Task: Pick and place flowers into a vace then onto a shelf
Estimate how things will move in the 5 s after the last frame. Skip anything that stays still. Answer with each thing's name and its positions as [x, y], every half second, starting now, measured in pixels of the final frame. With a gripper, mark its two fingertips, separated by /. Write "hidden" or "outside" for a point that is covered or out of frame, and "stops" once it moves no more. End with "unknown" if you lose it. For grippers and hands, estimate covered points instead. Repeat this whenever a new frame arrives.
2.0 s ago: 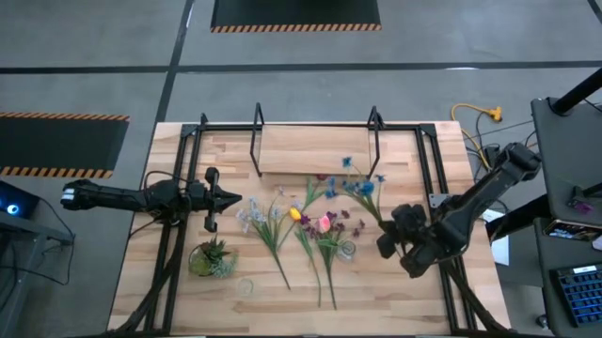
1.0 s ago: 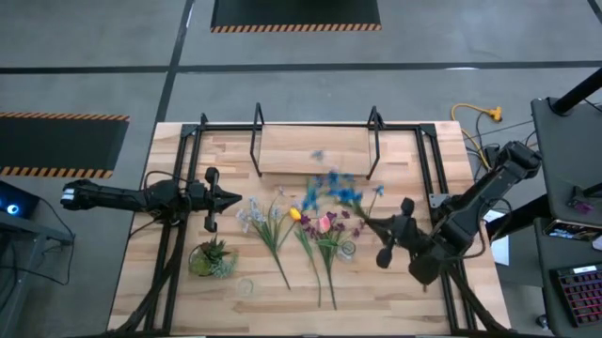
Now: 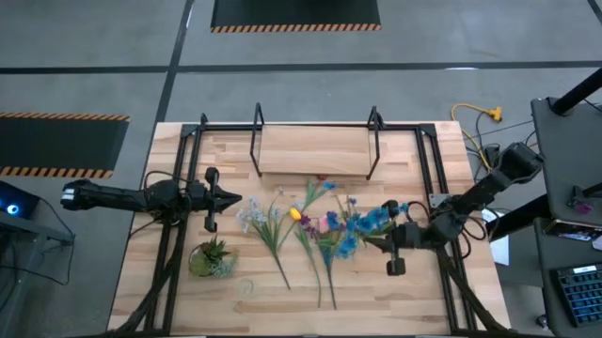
blue flower bunch: [352, 228] [339, 239] [331, 241] [329, 244] [330, 242] [328, 244] [332, 240] [341, 234] [342, 231] [341, 226] [341, 225]
pink tulip: [331, 232] [331, 232] [332, 232] [332, 230] [334, 228] [336, 229] [342, 228] [352, 226] [354, 223] [359, 223] [360, 223]
round glass vase: [346, 251] [346, 251] [346, 251] [346, 251] [346, 251] [347, 251] [351, 249] [359, 247] stops
robot's right gripper: [361, 237]/[361, 237] [345, 244]/[345, 244] [339, 244]/[339, 244] [338, 246]/[338, 245] [341, 245]/[341, 245] [341, 246]/[341, 246] [346, 243]/[346, 243] [356, 240]/[356, 239] [356, 243]/[356, 236] [361, 253]/[360, 237] [377, 258]/[373, 243]

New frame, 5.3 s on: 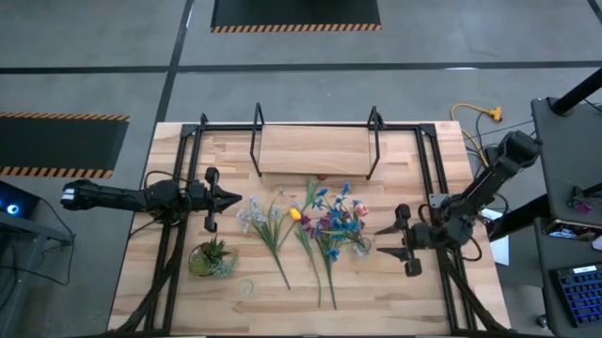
robot's left gripper: [241, 198]/[241, 198] [241, 198]/[241, 198] [241, 198]/[241, 198] [241, 198]/[241, 198] [241, 196]/[241, 200] [234, 181]/[233, 197] [248, 170]/[254, 182] [248, 189]/[260, 193] [258, 208]/[272, 214] [261, 223]/[275, 228] [260, 237]/[274, 240]
robot's right gripper: [377, 248]/[375, 235] [372, 238]/[371, 228] [377, 220]/[376, 212] [378, 212]/[378, 204] [378, 200]/[379, 193] [380, 195]/[381, 188] [380, 189]/[382, 183] stops

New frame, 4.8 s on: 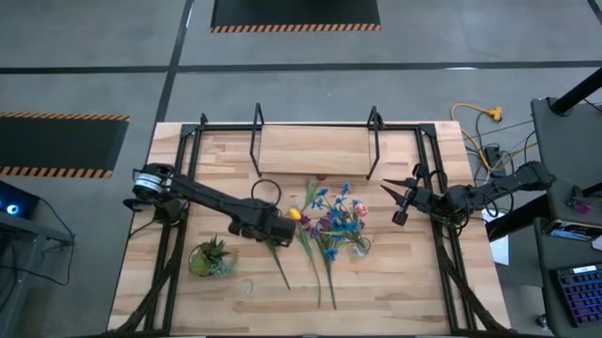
pale blue flower bunch: [268, 230] [268, 230] [267, 224] [267, 218] [266, 212] [267, 203] [265, 202] [241, 202] [230, 229] [219, 255] [212, 277]
clear glass vase: [245, 287] [245, 287] [236, 287] [226, 287] [216, 286] stops
robot's left gripper: [262, 235]/[276, 239] [267, 239]/[280, 242] [265, 240]/[273, 242] [265, 239]/[266, 240] [265, 228]/[265, 228] [264, 219]/[264, 219] [262, 214]/[262, 214] [248, 214]/[248, 214] [216, 267]/[216, 268] [207, 280]/[207, 281] [217, 280]/[217, 281]

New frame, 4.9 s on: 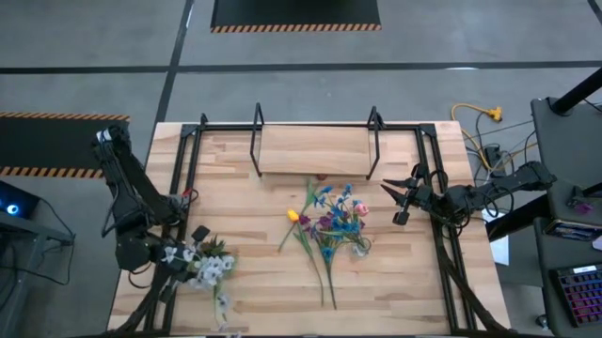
pale blue flower bunch: [211, 277] [215, 279] [216, 282] [218, 286] [222, 285] stops
robot's left gripper: [216, 279]/[215, 280] [218, 283]/[217, 284] [218, 277]/[212, 286] [202, 269]/[191, 279] [195, 223]/[186, 236] [220, 202]/[220, 217] [269, 196]/[273, 210] [298, 186]/[303, 198] [294, 190]/[300, 199] [288, 200]/[294, 209] [291, 211]/[296, 220]

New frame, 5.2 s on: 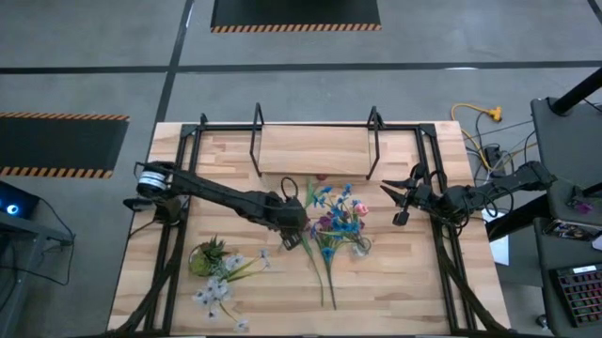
dark red tulip: [306, 206] [306, 206] [305, 206] [301, 210] [289, 215] [278, 211] [278, 211] [278, 211] [279, 208] [279, 200] [280, 192]
robot's left gripper: [291, 219]/[295, 228] [289, 224]/[293, 233] [287, 228]/[291, 235] [282, 233]/[282, 234] [255, 232]/[255, 232] [253, 230]/[254, 231] [261, 220]/[265, 227] [274, 214]/[277, 221] [270, 221]/[270, 221] [265, 215]/[265, 215] [270, 200]/[270, 200]

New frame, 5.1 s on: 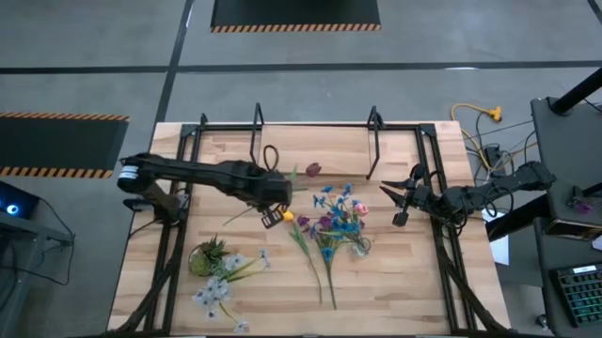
dark red tulip: [280, 191] [282, 179] [287, 174] [310, 176] [340, 182] [346, 183] [349, 180] [351, 179] [359, 175] [392, 166] [424, 156]
robot's left gripper: [270, 199]/[270, 199] [276, 193]/[276, 193] [272, 186]/[272, 186] [299, 184]/[299, 184] [321, 186]/[321, 186] [324, 187]/[324, 187] [327, 186]/[327, 186] [327, 186]/[327, 186] [328, 182]/[329, 188] [315, 175]/[317, 189] [308, 174]/[310, 188]
robot's right gripper: [380, 186]/[381, 183] [381, 184]/[382, 181] [392, 174]/[395, 168] [393, 188]/[393, 175] [377, 205]/[377, 186] [348, 199]/[352, 172] [336, 193]/[340, 167] [335, 185]/[340, 167] [339, 174]/[339, 174] [375, 153]/[375, 153] [396, 161]/[396, 161]

